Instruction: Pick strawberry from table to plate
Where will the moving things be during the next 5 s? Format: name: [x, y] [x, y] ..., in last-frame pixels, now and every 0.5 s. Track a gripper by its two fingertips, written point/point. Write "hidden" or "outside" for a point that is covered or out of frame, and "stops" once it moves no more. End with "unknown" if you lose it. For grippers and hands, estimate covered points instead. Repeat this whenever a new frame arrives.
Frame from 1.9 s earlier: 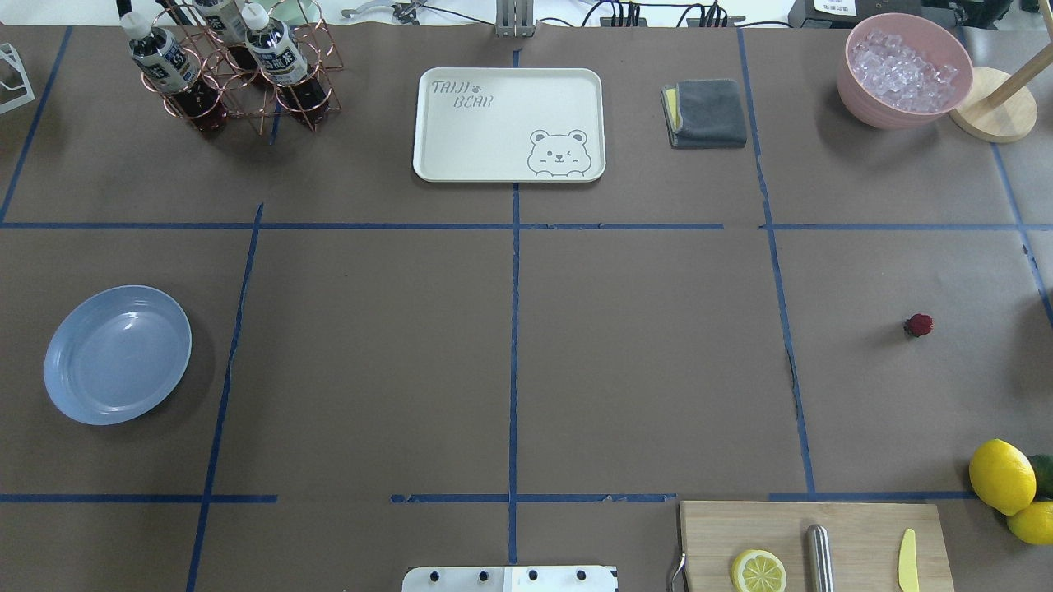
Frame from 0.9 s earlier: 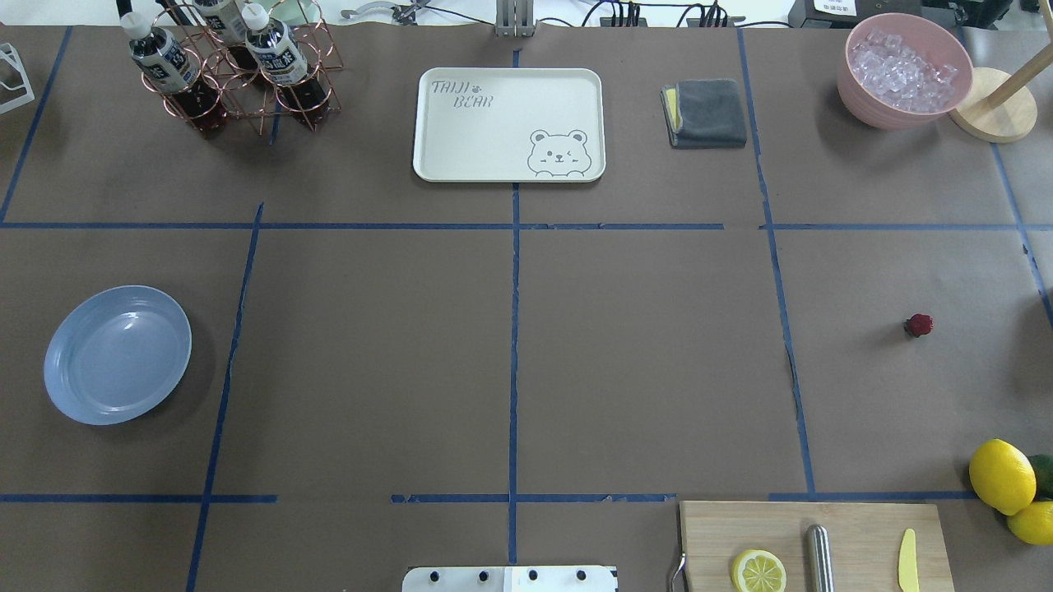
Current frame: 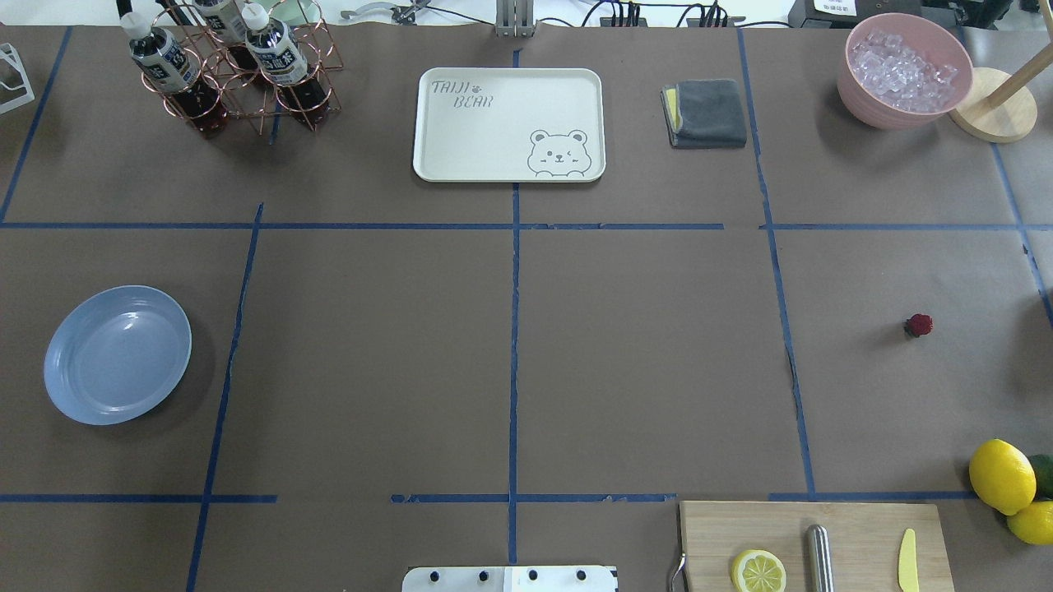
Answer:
blue plate: [117, 354] [117, 354] [117, 354] [117, 354] [145, 345] [208, 324] [271, 304] [477, 333] [523, 340] stops
robot's left gripper: outside outside outside/[26, 324] [43, 328]/[81, 342] [61, 334]/[86, 344] [89, 329]/[91, 330] [223, 305]/[226, 304] [422, 352]/[424, 351] [455, 360]/[458, 359] [452, 361]/[456, 359] [447, 362]/[469, 354]

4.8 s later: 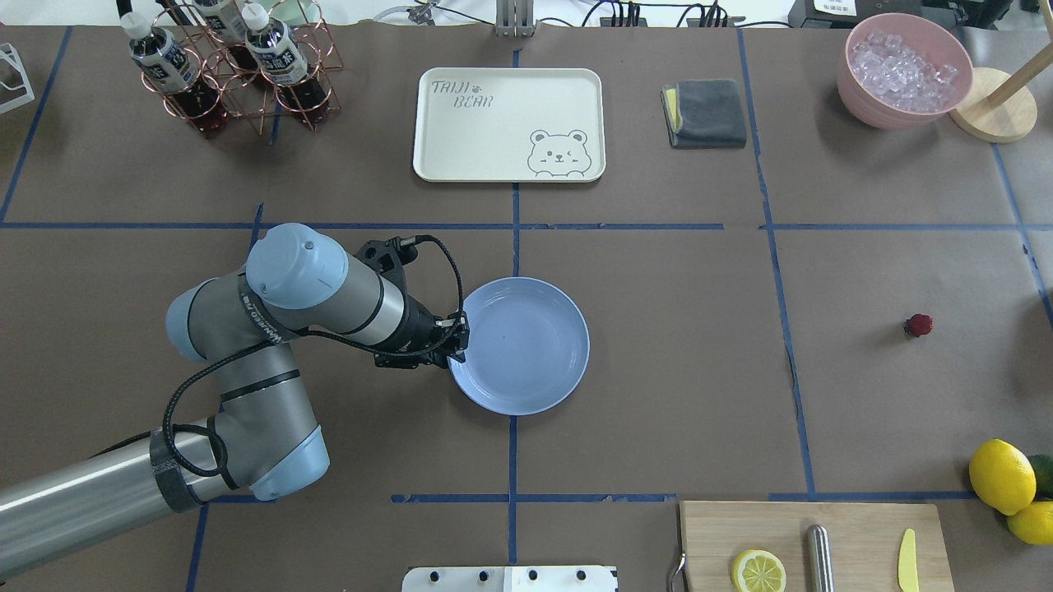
red strawberry: [918, 326] [918, 326] [918, 326] [918, 326] [918, 326] hidden hidden [780, 296] [654, 316] hidden hidden
robot's left gripper: [448, 362]/[462, 357] [449, 360]/[473, 351] [451, 354]/[475, 345] [450, 350]/[476, 341] [450, 350]/[476, 340] [450, 350]/[477, 340] [450, 350]/[477, 340] [448, 342]/[476, 332] [388, 312]/[414, 305] [273, 282]/[299, 280] [229, 275]/[256, 275]
robot's right gripper: outside [1047, 320]/outside [961, 329]/[1019, 326] [896, 317]/[950, 318] [883, 322]/[936, 322] [890, 328]/[938, 328] [900, 329]/[920, 329] [842, 303]/[862, 306] [637, 307]/[658, 315] [494, 330]/[515, 340] [493, 333]/[512, 343]

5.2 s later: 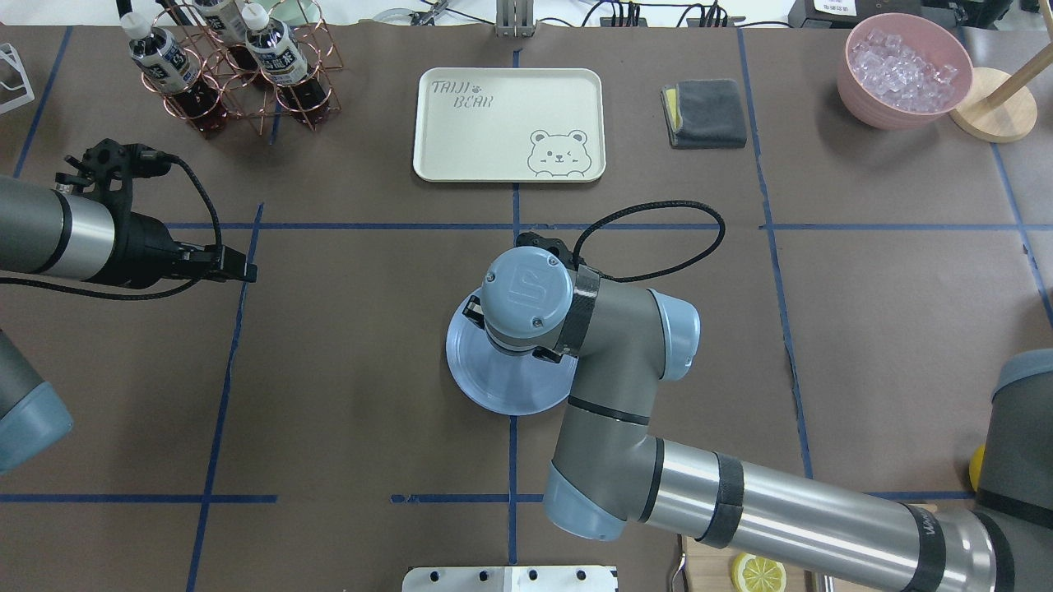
robot's left gripper: [228, 274]/[256, 274] [229, 273]/[257, 274] [229, 273]/[258, 274] [229, 274]/[259, 274] [229, 274]/[259, 274] [229, 274]/[259, 274] [223, 275]/[252, 275] [133, 260]/[161, 268] outside outside outside
robot's right gripper: [499, 335]/[518, 345] [504, 341]/[523, 350] [504, 343]/[523, 353] [505, 343]/[524, 353] [506, 344]/[525, 353] [500, 340]/[533, 356] [495, 326]/[553, 353] [634, 304]/[703, 321] [846, 259]/[920, 259] [1049, 259]/outside outside

